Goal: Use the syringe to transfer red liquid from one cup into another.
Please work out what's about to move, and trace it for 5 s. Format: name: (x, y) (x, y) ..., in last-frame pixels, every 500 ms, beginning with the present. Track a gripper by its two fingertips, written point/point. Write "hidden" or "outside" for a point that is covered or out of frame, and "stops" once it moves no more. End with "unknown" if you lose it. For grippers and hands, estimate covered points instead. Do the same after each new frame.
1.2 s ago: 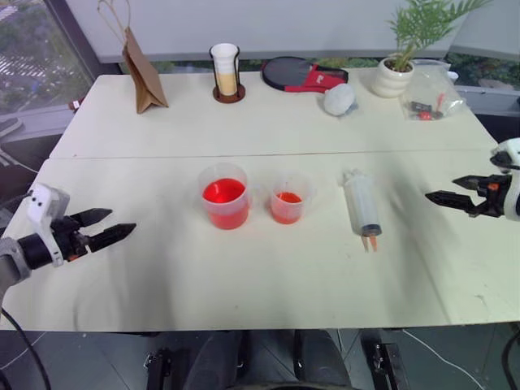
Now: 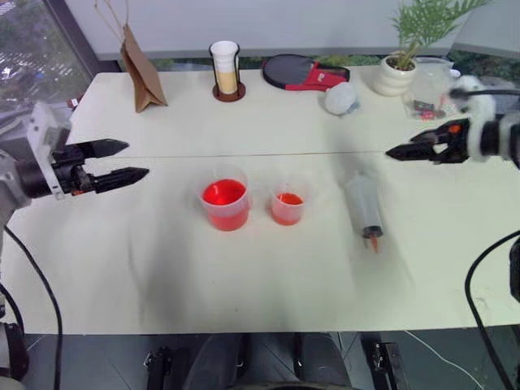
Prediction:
clear plastic syringe: (363, 207) (361, 156) (357, 92) (354, 28) (227, 87) (204, 136) (202, 143) (203, 142) (200, 139) (201, 119) (227, 98)
left gripper: (129, 145)/(149, 171) (151, 143)/(168, 174) (154, 132)/(171, 163) (156, 121)/(175, 153) (142, 104)/(164, 137) (147, 71)/(171, 110) (182, 76)/(192, 100) (195, 84)/(199, 92) (187, 72)/(193, 87) (160, 82)/(172, 104) (154, 99)/(170, 120)
right gripper: (409, 141)/(385, 153) (386, 113)/(363, 123) (372, 60)/(350, 67) (359, 7)/(338, 11) (243, 74)/(212, 87) (216, 128)/(191, 144) (213, 134)/(190, 150) (214, 135)/(191, 149) (212, 136)/(188, 151) (214, 121)/(188, 134) (241, 101)/(213, 110)

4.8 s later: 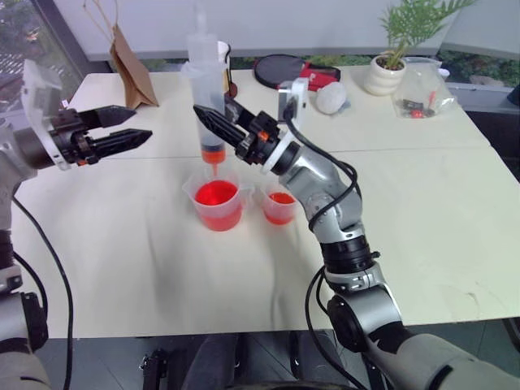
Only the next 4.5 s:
clear plastic syringe: (208, 93) (257, 106) (287, 122) (289, 129) (291, 136) (291, 134) (290, 130) (313, 95) (407, 120) (372, 207)
left gripper: (137, 111)/(153, 133) (180, 80)/(196, 101) (235, 58)/(249, 78) (275, 54)/(285, 79) (297, 73)/(301, 81) (293, 69)/(298, 82) (289, 65)/(295, 82) (246, 68)/(253, 83) (245, 164)/(249, 192) (258, 197)/(262, 227)
right gripper: (222, 96)/(193, 106) (270, 110)/(243, 117) (301, 126)/(273, 131) (302, 131)/(275, 136) (304, 139)/(277, 146) (303, 134)/(276, 142) (303, 128)/(276, 137) (329, 87)/(297, 96) (417, 105)/(395, 114) (377, 188)/(357, 198)

